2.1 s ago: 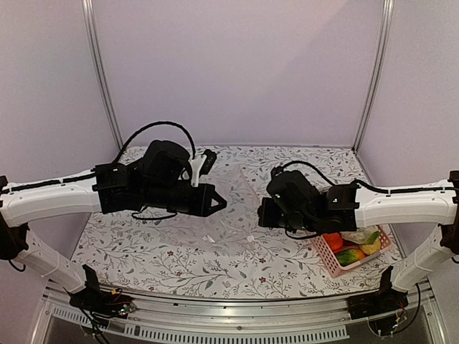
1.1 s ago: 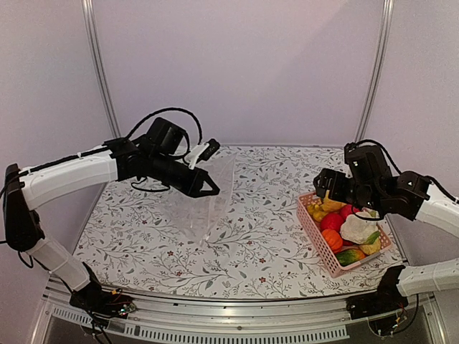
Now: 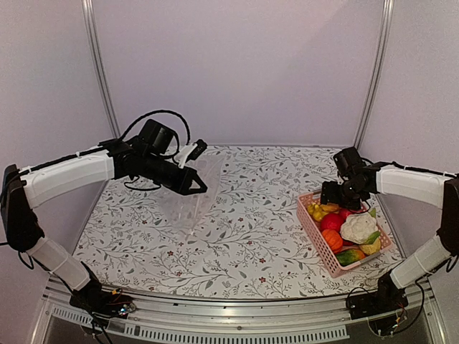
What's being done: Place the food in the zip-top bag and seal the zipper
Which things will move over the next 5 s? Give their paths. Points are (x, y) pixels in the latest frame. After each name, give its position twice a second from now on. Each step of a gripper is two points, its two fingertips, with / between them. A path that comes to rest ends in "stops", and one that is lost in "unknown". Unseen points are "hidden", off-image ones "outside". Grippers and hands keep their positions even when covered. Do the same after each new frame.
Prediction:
clear zip-top bag: (190, 192) (190, 192) (190, 192) (192, 194) (198, 198) (202, 201) (204, 204) (204, 206) (204, 207) (203, 212) (205, 214)
yellow-orange round fruit with leaf: (332, 201) (332, 201) (334, 195) (329, 181) (292, 179) (244, 191) (235, 190) (229, 189) (232, 191) (235, 196) (235, 198)
robot's left gripper: (205, 189)/(205, 189) (206, 190)/(206, 190) (206, 190)/(206, 190) (208, 191)/(208, 191) (214, 195)/(214, 195) (219, 199)/(219, 199) (221, 202)/(221, 202) stops
robot's right gripper: (322, 198)/(345, 203) (325, 197)/(343, 200) (328, 193)/(346, 197) (330, 175)/(346, 181) (297, 177)/(307, 180) (235, 196)/(245, 194) (224, 193)/(235, 192) (227, 190)/(240, 190) (229, 191)/(243, 191) (231, 197)/(247, 196) (232, 203)/(249, 202)

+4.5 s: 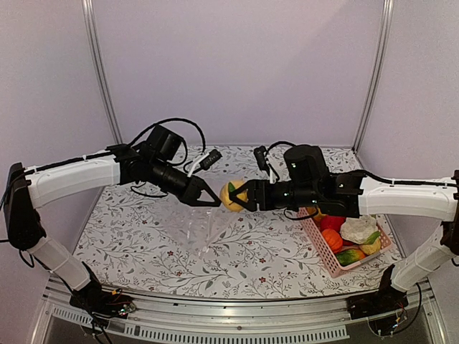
clear zip-top bag: (203, 212) (205, 214) (207, 215) (206, 214) (202, 212) (201, 209) (199, 205) stops
yellow-orange round fruit with leaf: (235, 196) (235, 198) (236, 200) (221, 212) (182, 229) (181, 226) (180, 223) (179, 221) stops
robot's left gripper: (220, 204)/(220, 204) (221, 204)/(221, 204) (223, 204)/(223, 204) (223, 204)/(223, 204) (221, 202)/(221, 202) (213, 190)/(213, 190) stops
robot's right gripper: (231, 197)/(247, 196) (232, 203)/(249, 202) (231, 200)/(249, 199) (229, 202)/(251, 199) (227, 206)/(248, 201) (257, 183)/(282, 178) (318, 190)/(340, 192) (315, 207)/(332, 205) (309, 206)/(323, 205) (314, 202)/(315, 202) (315, 197)/(316, 197)

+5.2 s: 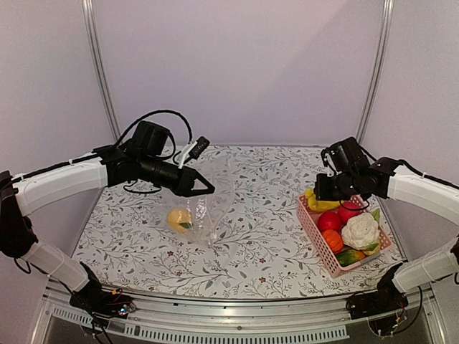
clear zip-top bag: (198, 201) (199, 202) (199, 201) (201, 204) (203, 206) (205, 210) (210, 212) (213, 212) (219, 204) (227, 199) (224, 205)
yellow-orange round fruit with leaf: (179, 219) (181, 220) (183, 219) (184, 221) (186, 222) (189, 223) (193, 225) (198, 224) (202, 217) (223, 208) (216, 217)
yellow banana bunch: (323, 200) (338, 171) (325, 163) (287, 172) (249, 181) (236, 195) (236, 203) (233, 207) (232, 200) (230, 201) (221, 214)
robot's left gripper: (213, 190)/(213, 190) (215, 192)/(215, 192) (213, 190)/(213, 190) (214, 193)/(214, 193) (215, 196)/(215, 196) (216, 197)/(216, 197) (216, 198)/(216, 198) (216, 198)/(216, 198) (216, 199)/(216, 199) (218, 198)/(218, 198) (218, 195)/(218, 195)
robot's right gripper: (316, 191)/(317, 191) (339, 161)/(340, 161) (333, 154)/(333, 155) (285, 152)/(285, 152) (270, 169)/(270, 169) (259, 183)/(259, 183) (252, 191)/(253, 191) (245, 197)/(245, 197) (238, 194)/(238, 193) (229, 197)/(230, 197) (222, 196)/(227, 193)

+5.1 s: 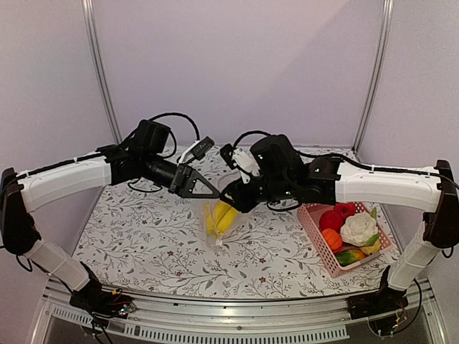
clear zip-top bag: (223, 206) (214, 203) (206, 198) (204, 196) (204, 196) (204, 196) (204, 196) (204, 196) (204, 197) (208, 204) (215, 212)
yellow-orange round fruit with leaf: (214, 218) (207, 213) (198, 203) (196, 201) (196, 201) (196, 201) (196, 201) (196, 201) (196, 201) (199, 207) (205, 215)
yellow banana bunch: (219, 216) (213, 213) (204, 203) (202, 201) (202, 201) (202, 201) (202, 201) (202, 201) (202, 202) (206, 210) (213, 220)
white cauliflower with green leaves: (360, 229) (360, 229) (360, 229) (360, 229) (360, 229) (360, 229) (358, 229) (356, 229) (356, 213) (327, 201) (272, 205)
robot's left gripper: (218, 194)/(218, 194) (215, 188)/(215, 188) (206, 186)/(206, 186) (205, 187)/(205, 187) (205, 187)/(205, 187) (205, 187)/(205, 187) (205, 187)/(205, 187) (205, 187)/(205, 187) (205, 187)/(205, 187) (211, 193)/(211, 193) (219, 201)/(219, 201)
robot's right gripper: (221, 196)/(227, 192) (216, 202)/(229, 194) (235, 196)/(252, 185) (292, 191)/(319, 187) (344, 201)/(374, 206) (352, 213)/(378, 219) (356, 216)/(369, 219) (358, 215)/(364, 217) (358, 199)/(364, 201) (329, 186)/(333, 186) (270, 189)/(272, 188)

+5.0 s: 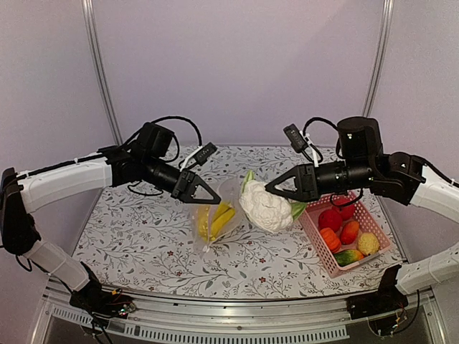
clear zip-top bag: (216, 212) (216, 214) (216, 214) (215, 214) (214, 213) (212, 215) (210, 216) (211, 217) (218, 212) (212, 215) (202, 219)
yellow-orange round fruit with leaf: (205, 215) (206, 216) (206, 216) (204, 216) (202, 219) (195, 220) (189, 222) (188, 218) (197, 213) (185, 219) (172, 235)
yellow banana bunch: (214, 221) (214, 224) (214, 224) (212, 223) (210, 224) (205, 225) (201, 226) (200, 225) (207, 220) (199, 222) (192, 231)
white cauliflower with green leaves: (268, 206) (233, 196) (232, 200) (236, 201) (245, 209) (240, 210) (235, 212) (232, 215) (235, 207) (230, 209) (222, 223)
robot's right gripper: (267, 189)/(269, 188) (235, 179)/(236, 179) (236, 185)/(238, 184) (241, 187)/(243, 187) (249, 196)/(251, 196) (243, 203)/(245, 203) (235, 192)/(238, 192) (226, 203)/(229, 203) (235, 191)/(239, 192) (233, 186)/(236, 188) (221, 187)/(237, 194)

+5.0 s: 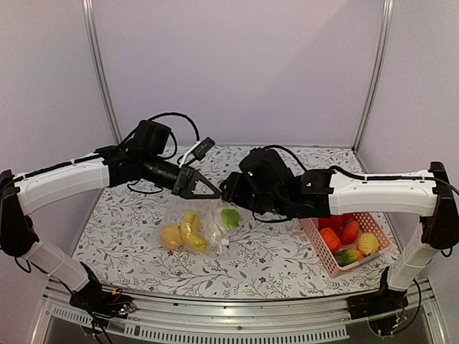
clear zip-top bag: (202, 219) (201, 216) (201, 216) (201, 216) (221, 199) (230, 202) (231, 201) (233, 199) (234, 204) (229, 201) (223, 203)
yellow-orange round fruit with leaf: (171, 236) (168, 233) (168, 233) (168, 233) (208, 236) (211, 236) (211, 235) (211, 232) (206, 228) (199, 226) (196, 223)
yellow banana bunch: (191, 231) (189, 228) (189, 229) (189, 229) (224, 227) (225, 229) (226, 229) (225, 226) (221, 225) (212, 221) (206, 219)
white cauliflower with green leaves: (222, 224) (209, 225) (206, 226) (206, 226) (225, 205) (242, 212) (243, 211) (242, 210) (244, 216) (236, 218) (231, 220)
robot's left gripper: (220, 195)/(220, 195) (217, 191)/(217, 191) (217, 192)/(217, 192) (217, 192)/(217, 192) (201, 173)/(201, 173) (189, 165)/(197, 177) (188, 201)/(200, 217) (196, 202)/(201, 207) (201, 198)/(201, 198) (191, 184)/(191, 184) (182, 183)/(182, 183)
robot's right gripper: (221, 186)/(238, 193) (243, 182)/(262, 189) (241, 207)/(258, 209) (244, 215)/(244, 215) (237, 175)/(237, 175) (241, 177)/(241, 177) (244, 174)/(244, 174) (247, 172)/(247, 172) (255, 178)/(272, 182) (305, 165)/(334, 175) (332, 191)/(359, 202)

